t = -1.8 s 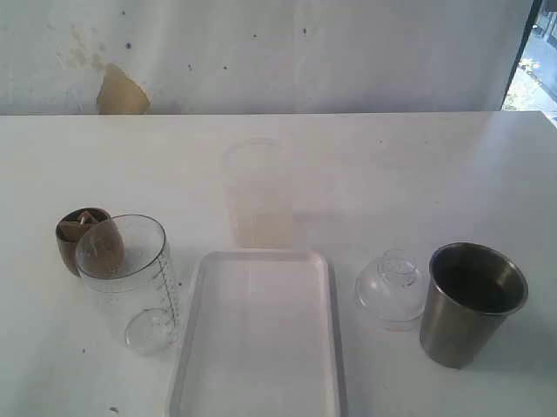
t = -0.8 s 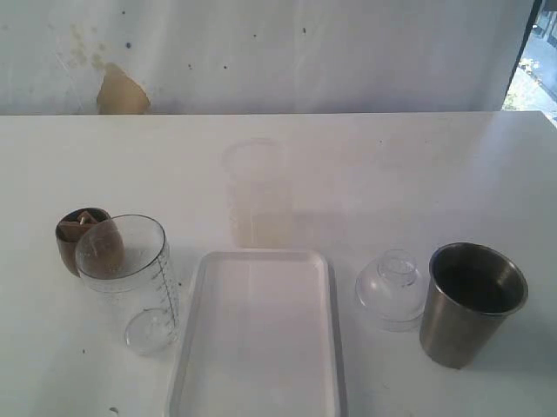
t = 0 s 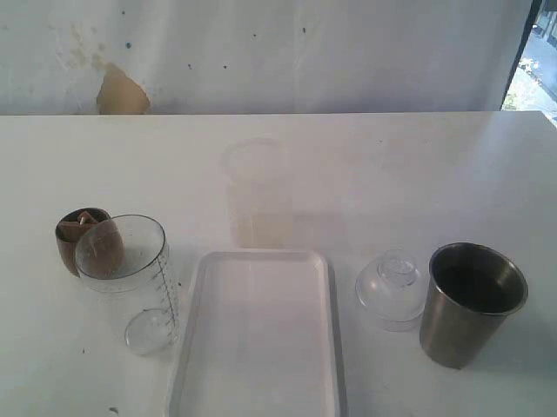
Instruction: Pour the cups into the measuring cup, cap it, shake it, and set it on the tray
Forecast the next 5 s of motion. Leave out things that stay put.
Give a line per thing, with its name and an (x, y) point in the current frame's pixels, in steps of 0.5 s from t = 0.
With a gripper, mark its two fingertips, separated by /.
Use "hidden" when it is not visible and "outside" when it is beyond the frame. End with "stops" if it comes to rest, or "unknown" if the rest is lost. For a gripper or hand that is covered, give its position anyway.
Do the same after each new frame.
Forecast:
brown wooden cup: (90, 244) (90, 244) (90, 244) (90, 244) (90, 244) (90, 244) (90, 244) (90, 244) (90, 243) (90, 243) (85, 231)
brown and gold pieces: (84, 228) (84, 228) (84, 228) (84, 228) (84, 228) (84, 228) (84, 228) (83, 227) (83, 227) (83, 226) (78, 215)
robot's left gripper: outside outside outside/(37, 217) outside/(74, 236) (25, 240)/(92, 253) (41, 236)/(105, 252) (55, 244)/(114, 259) (71, 232)/(127, 246) (78, 224)/(131, 239) (78, 224)/(131, 238) (87, 226)/(126, 237)

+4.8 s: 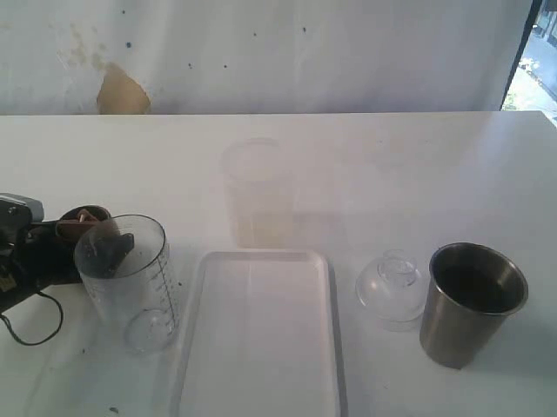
brown wooden cup: (90, 242) (79, 214) (68, 166) (77, 108) (95, 128) (71, 125) (30, 129) (45, 128) (79, 143) stops
brown and gold pieces: (83, 226) (70, 198) (58, 151) (69, 93) (90, 118) (63, 116) (21, 118) (36, 119) (74, 136) (76, 138) (77, 143)
robot's left gripper: (80, 224)/(130, 238) (87, 226)/(126, 237) (65, 152)/(108, 160) (111, 99)/(142, 135) (117, 106)/(142, 152) (116, 118)/(130, 178) (60, 117)/(78, 170) (79, 115)/(98, 172) (105, 127)/(123, 186) (102, 112)/(120, 176) (109, 98)/(128, 166)

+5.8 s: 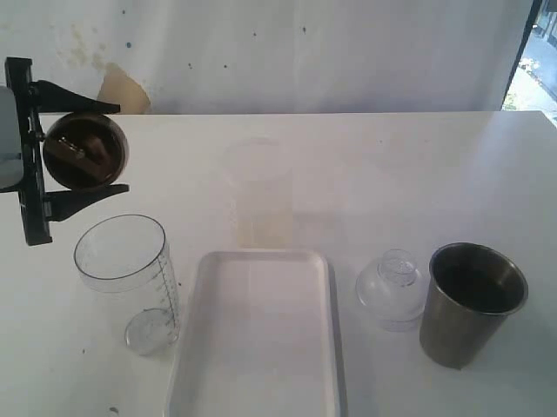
brown wooden cup: (85, 150) (86, 151) (92, 154) (96, 156) (99, 158) (102, 165) (108, 165) (102, 171) (104, 172) (104, 172) (110, 170)
brown and gold pieces: (78, 153) (81, 156) (87, 160) (105, 202) (123, 245) (148, 327) (148, 327) (146, 322) (135, 300) (144, 320) (144, 320)
robot's left gripper: (117, 111)/(125, 185) (120, 111)/(124, 185) (126, 111)/(130, 185) (124, 116)/(124, 186) (135, 112)/(132, 180) (140, 125)/(130, 186) (149, 122)/(140, 181) (145, 142)/(125, 184) (148, 145)/(126, 181) (148, 145)/(126, 181) (152, 126)/(146, 190)

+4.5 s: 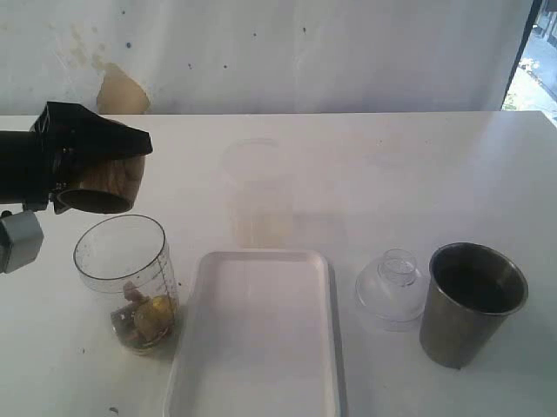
brown wooden cup: (104, 172) (110, 170) (102, 129) (93, 114) (84, 139) (74, 165) (72, 184) (76, 192) stops
robot's left gripper: (148, 145)/(126, 181) (152, 126)/(146, 190) (143, 97)/(152, 179) (40, 26)/(93, 44) (31, 129)/(80, 131) (59, 163)/(103, 168) (59, 171)/(108, 175) (54, 176)/(113, 181) (45, 161)/(107, 167) (9, 110)/(80, 117) outside

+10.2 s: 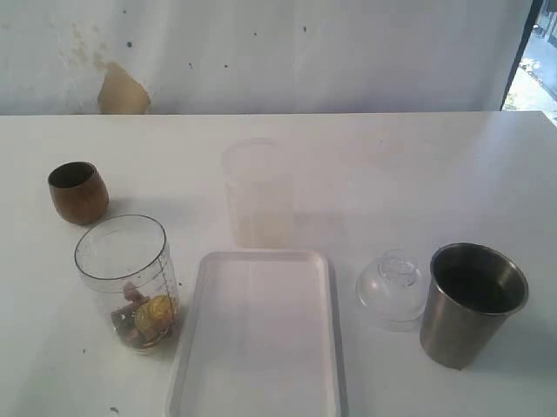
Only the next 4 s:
robot's right gripper: outside outside (491, 182)/outside (475, 217)/outside (445, 287)/(540, 252) (451, 306)/(546, 272) (442, 299)/(534, 269) (430, 301)/(519, 270) (427, 295)/(516, 267)

